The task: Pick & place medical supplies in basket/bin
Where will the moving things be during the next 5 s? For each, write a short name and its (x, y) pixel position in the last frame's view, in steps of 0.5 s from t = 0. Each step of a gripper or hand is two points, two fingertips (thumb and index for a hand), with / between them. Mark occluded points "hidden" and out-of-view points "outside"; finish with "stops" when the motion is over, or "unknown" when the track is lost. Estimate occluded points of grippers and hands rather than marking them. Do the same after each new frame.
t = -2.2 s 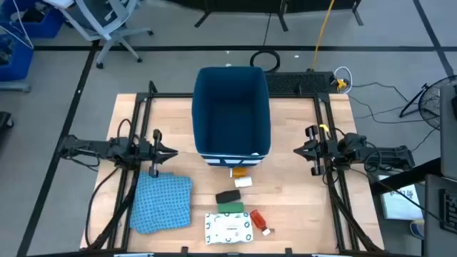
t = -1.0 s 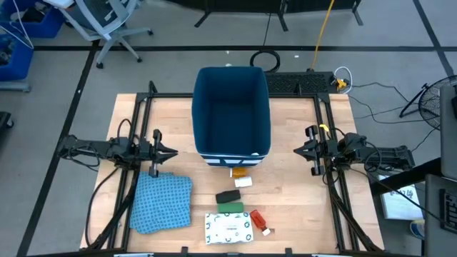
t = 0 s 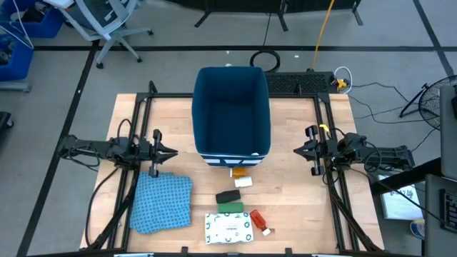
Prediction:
robot's right gripper: (294, 151)/(294, 151) (294, 151)/(294, 151) (294, 151)/(294, 151) (294, 151)/(294, 151) (295, 150)/(295, 150) (297, 155)/(296, 151) (275, 172)/(275, 165) (267, 216)/(267, 210) (266, 224)/(269, 216) (263, 230)/(269, 218) (261, 237)/(268, 225)

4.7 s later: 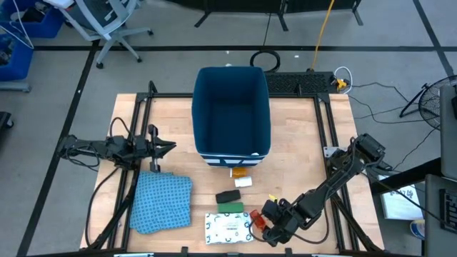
red bottle with white cap: (260, 222) (260, 222) (260, 222) (259, 220) (259, 218) (257, 212) (258, 207) (276, 195) (287, 171) (265, 122) (223, 97)
robot's right gripper: (262, 233)/(268, 221) (263, 235)/(269, 223) (262, 236)/(269, 225) (262, 234)/(268, 223) (264, 226)/(267, 221) (264, 220)/(267, 213) (267, 211)/(267, 203) (282, 198)/(280, 190) (288, 175)/(287, 168) (266, 129)/(268, 121) (232, 104)/(233, 97)

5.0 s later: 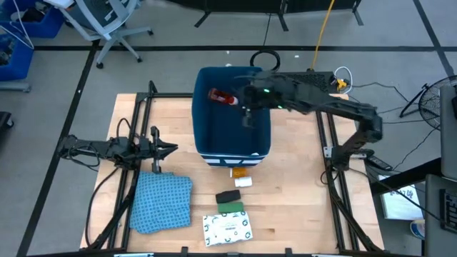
red bottle with white cap: (223, 97) (216, 124) (228, 139) (231, 142) (229, 139) stops
robot's left gripper: (178, 145)/(178, 148) (178, 146)/(178, 148) (178, 146)/(178, 148) (178, 145)/(178, 148) (178, 145)/(178, 148) (178, 146)/(178, 148) (178, 146)/(178, 148) (178, 146)/(178, 148) (178, 146)/(178, 148) (178, 149)/(178, 152) (191, 162)/(191, 164)
robot's right gripper: (232, 104)/(233, 97) (226, 124)/(226, 118) (237, 140)/(236, 134) (240, 142)/(240, 136) (234, 128)/(235, 119) (247, 109)/(251, 98) (269, 136)/(269, 135) (276, 158)/(276, 158) (287, 159)/(287, 159) (288, 157)/(288, 157) (287, 154)/(287, 154)

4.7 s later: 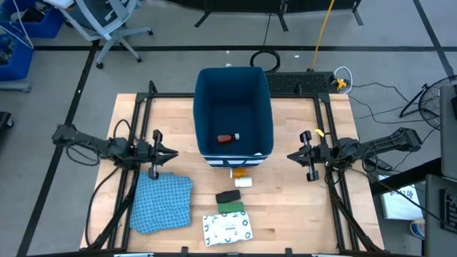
white patterned wipes pack: (227, 228) (227, 228) (227, 228) (227, 228) (227, 228) (228, 228) (228, 228) (231, 228) (209, 220) (186, 212) (174, 188)
robot's left gripper: (179, 153)/(179, 155) (201, 182)/(201, 185) (216, 208)/(216, 212) (219, 203)/(219, 217) (207, 216)/(202, 229) (212, 219)/(205, 229) (213, 220)/(207, 229) (213, 221)/(211, 225) (206, 217)/(206, 217) (180, 197)/(180, 197) (165, 167)/(165, 167)

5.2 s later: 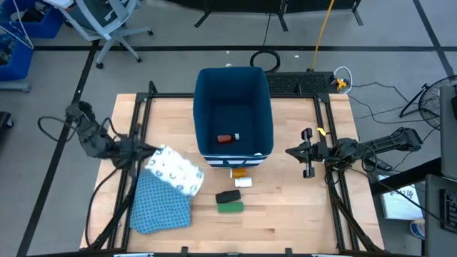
red bottle with white cap: (228, 138) (228, 138) (228, 138) (228, 138) (228, 138) (228, 138) (228, 138) (228, 138) (229, 139) (230, 143) (231, 147)
white patterned wipes pack: (174, 171) (166, 153) (160, 129) (166, 119) (210, 119) (237, 104) (238, 102) (235, 112) (236, 121) (238, 124) (239, 125)
human hand: outside outside outside outside outside outside (201, 256)/(206, 247) (207, 256)/(212, 249) (210, 256)/(216, 251) (210, 256)/(215, 249) (209, 256)/(214, 246)
robot's left gripper: (163, 151)/(163, 151) (154, 137)/(154, 137) (144, 118)/(144, 118) (140, 94)/(140, 94) (191, 103)/(191, 103) (228, 78)/(228, 78) (231, 85)/(231, 85) (230, 97)/(230, 97) (229, 108)/(229, 108) (223, 120)/(223, 120) (229, 103)/(227, 109)

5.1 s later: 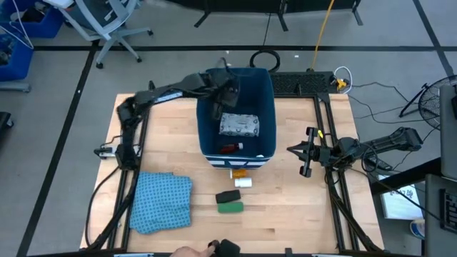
robot's left gripper: (229, 96)/(226, 105) (205, 91)/(203, 101) (190, 135)/(190, 135) (181, 146)/(181, 146) (181, 151)/(181, 151) stops
robot's right gripper: (287, 150)/(287, 150) (287, 150)/(287, 150) (287, 150)/(287, 150) (288, 150)/(288, 150) (288, 149)/(288, 149) (280, 164)/(280, 164) (243, 187)/(243, 187) (236, 207)/(235, 198) (236, 216)/(234, 205) (235, 211)/(235, 201) (233, 214)/(232, 211)

